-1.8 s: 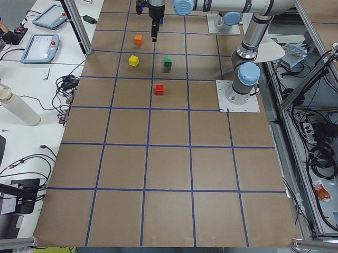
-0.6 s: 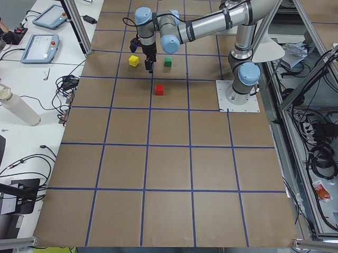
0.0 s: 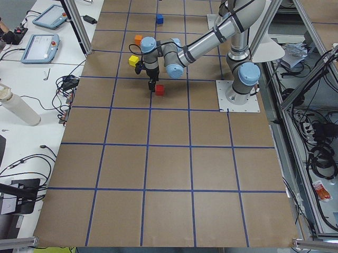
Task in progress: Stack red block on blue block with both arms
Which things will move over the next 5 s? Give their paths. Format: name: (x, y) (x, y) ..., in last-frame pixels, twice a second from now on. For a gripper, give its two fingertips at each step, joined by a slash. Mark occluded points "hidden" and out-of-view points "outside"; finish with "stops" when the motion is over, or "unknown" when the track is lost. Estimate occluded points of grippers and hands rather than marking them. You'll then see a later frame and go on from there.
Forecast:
red block: (160, 90) (158, 87) (157, 84) (154, 67) (152, 49) stops
right gripper: (152, 92)/(153, 87) (152, 90)/(154, 86) (153, 87)/(154, 83) (151, 69)/(152, 66) (149, 52)/(150, 49) (147, 49)/(149, 46) (146, 49)/(148, 45) (145, 49)/(147, 45) (147, 47)/(148, 43) (151, 43)/(152, 39) (153, 43)/(153, 39)

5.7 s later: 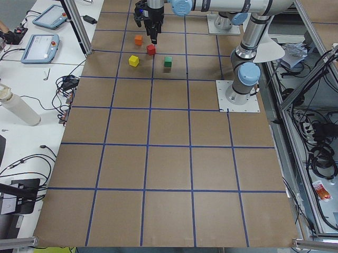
left gripper: (154, 39)/(148, 35) (154, 47)/(149, 42) (154, 51)/(150, 46) outside outside outside outside outside outside outside outside

